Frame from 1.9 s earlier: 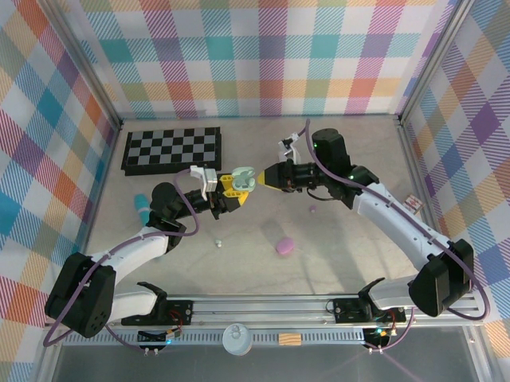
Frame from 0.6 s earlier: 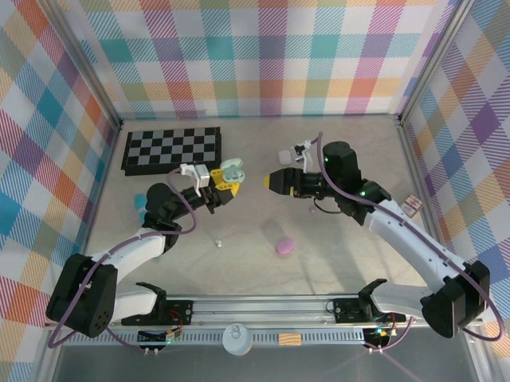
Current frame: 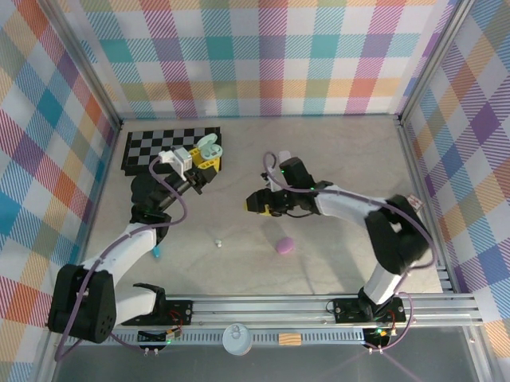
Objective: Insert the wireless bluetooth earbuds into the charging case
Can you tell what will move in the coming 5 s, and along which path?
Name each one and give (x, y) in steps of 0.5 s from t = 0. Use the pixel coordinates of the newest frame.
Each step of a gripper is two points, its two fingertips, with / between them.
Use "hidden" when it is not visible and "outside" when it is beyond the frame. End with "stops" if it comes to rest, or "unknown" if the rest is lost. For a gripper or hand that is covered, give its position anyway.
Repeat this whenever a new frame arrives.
mint green earbud: (218, 244) (218, 244) (218, 245) (218, 246) (217, 248) (216, 250) (216, 250) (216, 250) (219, 250) (235, 239) (252, 217)
robot's left gripper: (209, 150)/(216, 157) (206, 149)/(213, 157) (207, 151)/(214, 158) (207, 151)/(214, 158) (207, 151)/(214, 158) (207, 151)/(214, 158) (207, 151)/(214, 158) (207, 151)/(214, 158) (207, 151)/(214, 158) (207, 151)/(214, 158) (219, 159)/(226, 167)
robot's right gripper: (244, 209)/(254, 212) (212, 228)/(220, 229) (210, 240)/(218, 239) (209, 243)/(218, 242) (209, 246)/(218, 243) (210, 249)/(217, 247) (211, 248)/(217, 247) (213, 248)/(217, 247) (214, 248)/(216, 247) (230, 237)/(232, 237) (262, 199)/(265, 199)

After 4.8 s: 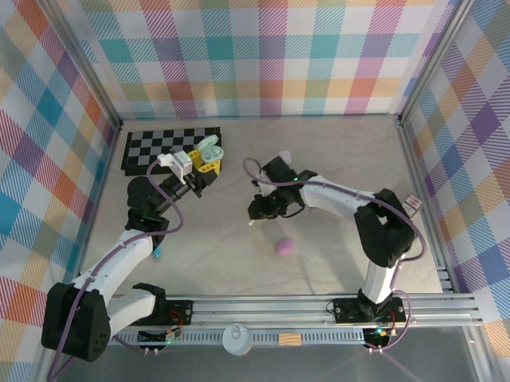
mint green charging case: (210, 149) (222, 160) (234, 172) (245, 183) (245, 183) (245, 183) hidden (246, 181) stops
mint green earbud: (252, 222) (251, 210) (250, 197) (249, 185) (248, 185) hidden hidden hidden hidden hidden (246, 187)
robot's left gripper: (211, 152)/(218, 160) (232, 171)/(238, 179) (247, 186)/(252, 194) stops
robot's right gripper: (250, 218)/(253, 218) (262, 179)/(265, 179) (249, 177)/(253, 175) (247, 180)/(250, 178) (245, 182)/(248, 180) (240, 185)/(246, 182) (243, 182)/(252, 178) (244, 183)/(249, 181) (241, 184)/(247, 181) (247, 184)/(256, 180) (244, 162)/(259, 158)

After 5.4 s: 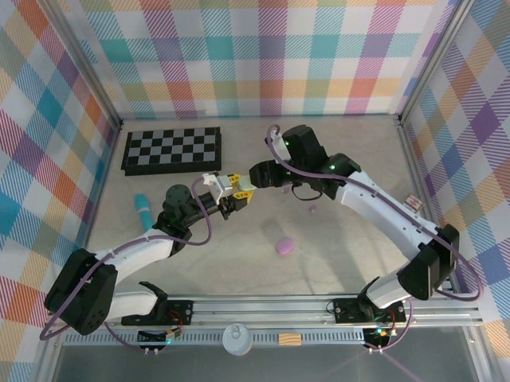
mint green charging case: (247, 182) (248, 176) (251, 170) (273, 166) (304, 166) stops
pink charging case: (284, 246) (284, 246) (284, 246) (284, 246) (284, 246) (284, 246) (284, 246) (284, 244) (285, 232) (284, 219) (276, 205)
robot's left gripper: (247, 181)/(252, 190) (248, 174)/(253, 183) (249, 169)/(254, 178) (242, 177)/(258, 204) (256, 211)/(271, 235) (266, 231)/(282, 255) (273, 233)/(287, 257) (280, 238)/(287, 250) (282, 241)/(287, 250) (279, 211)/(284, 221) (275, 203)/(279, 214)
robot's right gripper: (252, 176)/(266, 172) (253, 168)/(259, 178) (246, 168)/(247, 172) (279, 158)/(281, 162) (298, 161)/(301, 165) (300, 161)/(305, 167) (315, 159)/(327, 170) (330, 154)/(343, 164) (331, 162)/(344, 173) (320, 175)/(329, 185) (287, 193)/(293, 203)

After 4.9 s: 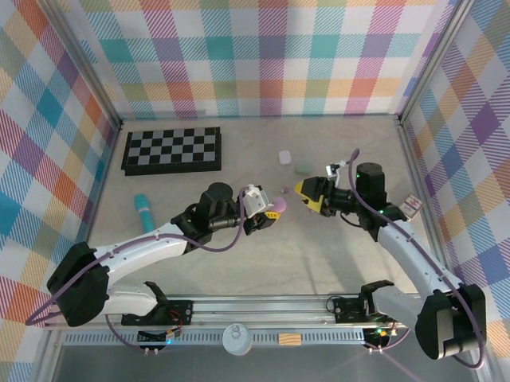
pink charging case: (277, 205) (276, 204) (275, 202) (274, 190) (274, 177) (272, 177) (271, 177) (271, 178) (270, 179) stops
robot's left gripper: (274, 203)/(278, 213) (275, 202)/(279, 213) (273, 197)/(278, 208) (263, 180)/(276, 203) (264, 173)/(274, 191) (269, 172)/(275, 186) (274, 174)/(278, 188) (274, 174)/(278, 187) (274, 175)/(278, 187) (275, 177)/(278, 187) (274, 179)/(277, 189)
robot's right gripper: (295, 189)/(302, 200) (278, 197)/(280, 200) (278, 196)/(280, 201) (280, 186)/(280, 189) (280, 172)/(279, 176) (278, 172)/(277, 176) (277, 173)/(277, 177) (277, 174)/(276, 177) (277, 174)/(276, 178) (277, 174)/(276, 180) (281, 176)/(289, 182)

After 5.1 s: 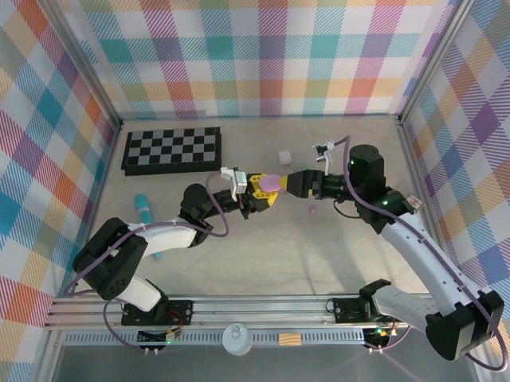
pink charging case: (270, 183) (271, 188) (269, 191) (267, 190) (259, 183) (252, 180) stops
robot's left gripper: (274, 182)/(276, 191) (275, 190)/(276, 199) (273, 191)/(275, 201) (272, 193)/(273, 203) (261, 186)/(263, 195) (256, 183)/(259, 192) stops
robot's right gripper: (280, 182)/(292, 182) (273, 202)/(284, 175) (272, 193)/(286, 166) (271, 180)/(288, 155) (298, 170)/(319, 151) (317, 182)/(335, 192) (293, 183)/(302, 191) (280, 185)/(288, 191) (279, 184)/(285, 190) stops

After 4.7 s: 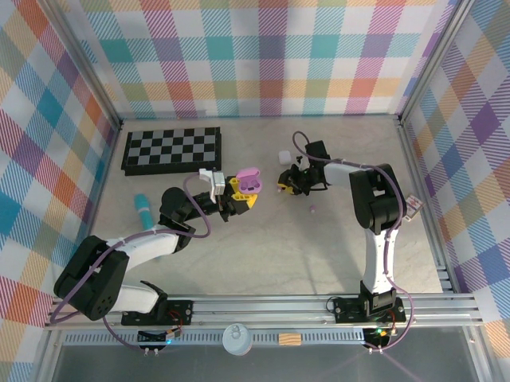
pink charging case: (249, 181) (249, 181) (249, 181) (249, 181) (250, 180) (254, 177) (259, 173) (260, 172) (259, 172) stops
pink earbud: (280, 189) (279, 189) (277, 189) (281, 194) (288, 197) (285, 192) (277, 183) (270, 180) (264, 179) (260, 179) (259, 180)
robot's left gripper: (253, 184)/(256, 193) (253, 185)/(255, 194) (253, 185)/(255, 194) (253, 185)/(255, 194) (253, 184)/(256, 193) (256, 181)/(260, 187) (261, 175)/(266, 182) stops
robot's right gripper: (278, 185)/(282, 188) (277, 185)/(281, 189) (276, 187)/(278, 188) (279, 190)/(282, 191) (288, 196)/(290, 198) (293, 188)/(296, 189) (280, 178)/(283, 179) (263, 173)/(266, 174) (260, 173)/(263, 173) (256, 174)/(263, 175) (270, 174)/(282, 177)

